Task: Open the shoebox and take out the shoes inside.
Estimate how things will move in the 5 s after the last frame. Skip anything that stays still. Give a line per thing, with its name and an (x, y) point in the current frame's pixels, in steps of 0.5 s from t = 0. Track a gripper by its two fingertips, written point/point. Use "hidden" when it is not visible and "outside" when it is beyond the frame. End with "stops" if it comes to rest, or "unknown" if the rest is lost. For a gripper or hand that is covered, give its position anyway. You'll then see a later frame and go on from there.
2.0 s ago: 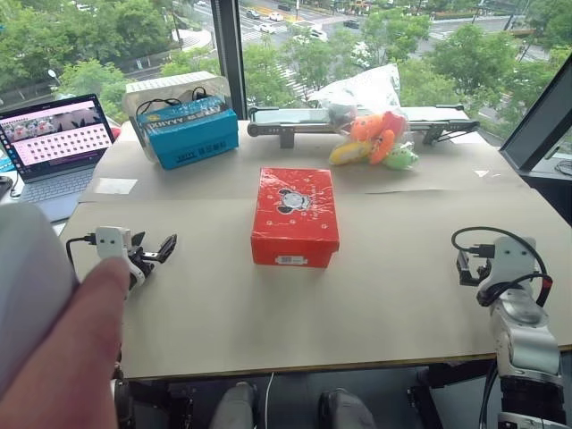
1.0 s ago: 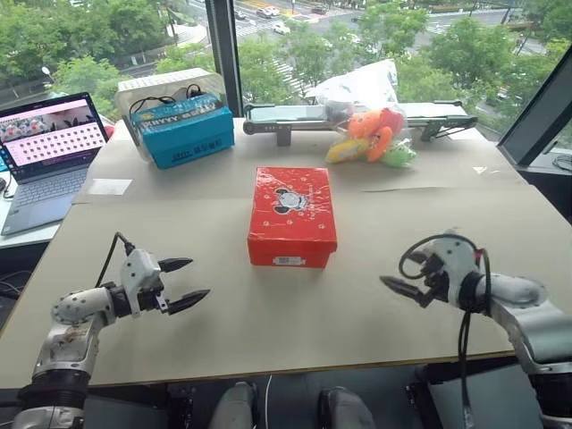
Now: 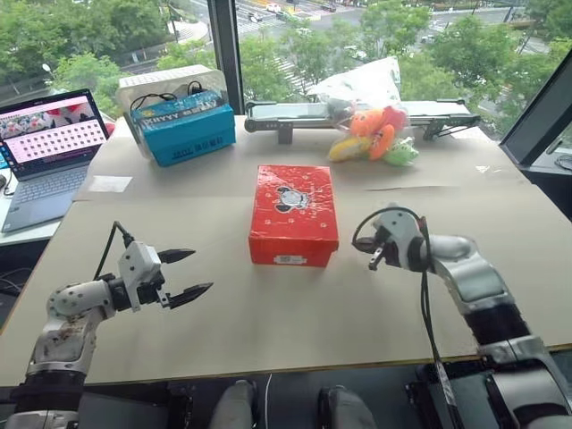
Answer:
red shoebox with hinged lid: (293, 216) (287, 215) (282, 207) (272, 204) (254, 214) stops
small brown shoe: hidden hidden (295, 217) (290, 216) (286, 215) stops
left gripper: (196, 251)/(213, 283) (196, 250)/(213, 283) (197, 251)/(215, 283) (189, 258)/(207, 291) (168, 272)/(187, 309) (156, 242)/(178, 280) (158, 225)/(181, 262) (173, 225)/(194, 261) (181, 226)/(202, 262) (185, 227)/(206, 263) (187, 225)/(207, 262)
right gripper: (353, 245)/(356, 241) (331, 226)/(333, 222) (319, 202)/(320, 197) (269, 177)/(270, 172) (192, 183)/(195, 179) (265, 179)/(268, 175) (289, 188)/(301, 177) (264, 198)/(284, 181) (231, 163)/(256, 150) (251, 197)/(273, 185) (264, 204)/(281, 191)

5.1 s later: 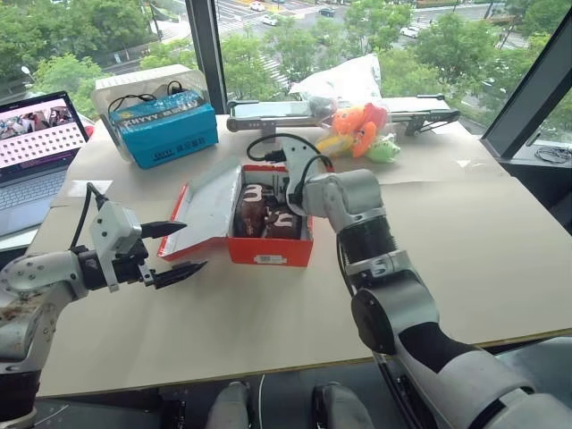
small brown shoe: (282, 215) (282, 215) (281, 216) (282, 216) (282, 217) (300, 216) (329, 214) (359, 211) (371, 218) (373, 223) (377, 226)
left gripper: (188, 224)/(207, 262) (188, 225)/(207, 261) (188, 224)/(208, 260) (188, 222)/(208, 258) (188, 220)/(208, 256) (191, 218)/(211, 254) (196, 216)/(215, 252) (200, 213)/(218, 250) (203, 213)/(221, 250) stops
right gripper: (266, 206)/(282, 192) (273, 191)/(288, 184) (271, 206)/(287, 196) (270, 217)/(285, 205) (271, 216)/(281, 207) (289, 212)/(297, 206) (319, 207)/(327, 202) (348, 202)/(358, 197) (378, 191)/(391, 204) (387, 177)/(414, 186) (314, 186)/(332, 181)

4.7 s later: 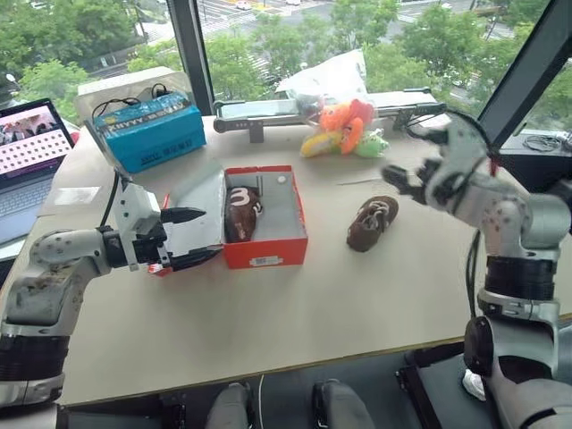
red shoebox with hinged lid: (244, 217) (250, 216) (249, 217) (246, 217) (245, 217) (246, 219) (246, 217) (247, 213) (252, 207) (246, 209) (244, 210)
small brown shoe: (244, 214) (254, 214) (251, 214) (247, 214) (247, 214) (246, 216) (247, 212) (250, 204) (256, 194) (251, 197) (250, 192)
left gripper: (206, 212)/(223, 248) (206, 209)/(223, 246) (203, 212)/(221, 250) (200, 215)/(220, 252) (194, 217)/(216, 254) (190, 218)/(211, 255) (191, 217)/(212, 255) (195, 216)/(216, 253) (199, 215)/(219, 253) stops
right gripper: (383, 172)/(418, 170) (267, 195)/(275, 189) (256, 199)/(263, 192) (243, 204)/(252, 197) (238, 206)/(248, 201) (245, 205)/(252, 201) (253, 200)/(257, 195) (258, 190)/(263, 184) (265, 181)/(269, 175) (263, 184)/(268, 179) (266, 180)/(270, 176)

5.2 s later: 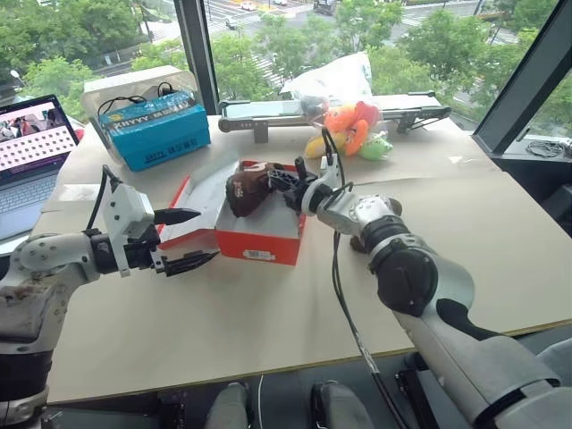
small brown shoe: (376, 225) (376, 225) (379, 227) (407, 235) (402, 231) (378, 229) stops
small brown shoe: (251, 188) (240, 163) (316, 155) (431, 202) (442, 207) (387, 196) (371, 199) (356, 204) (349, 209) (346, 209) (341, 209)
left gripper: (201, 214)/(220, 252) (201, 214)/(220, 253) (206, 217)/(224, 255) (215, 219)/(231, 256) (219, 219)/(235, 256) (219, 217)/(235, 255) (218, 218)/(234, 256) (218, 219)/(234, 257) (214, 221)/(231, 258) (204, 220)/(223, 255) (189, 220)/(213, 249)
right gripper: (268, 177)/(273, 173) (256, 147)/(261, 144) (325, 130)/(330, 125) (442, 183)/(446, 178) (451, 189)/(456, 183) (392, 182)/(398, 178) (376, 184)/(382, 180) (361, 189)/(366, 184) (354, 194)/(361, 188) (354, 207)/(368, 187) (356, 226)/(373, 189)

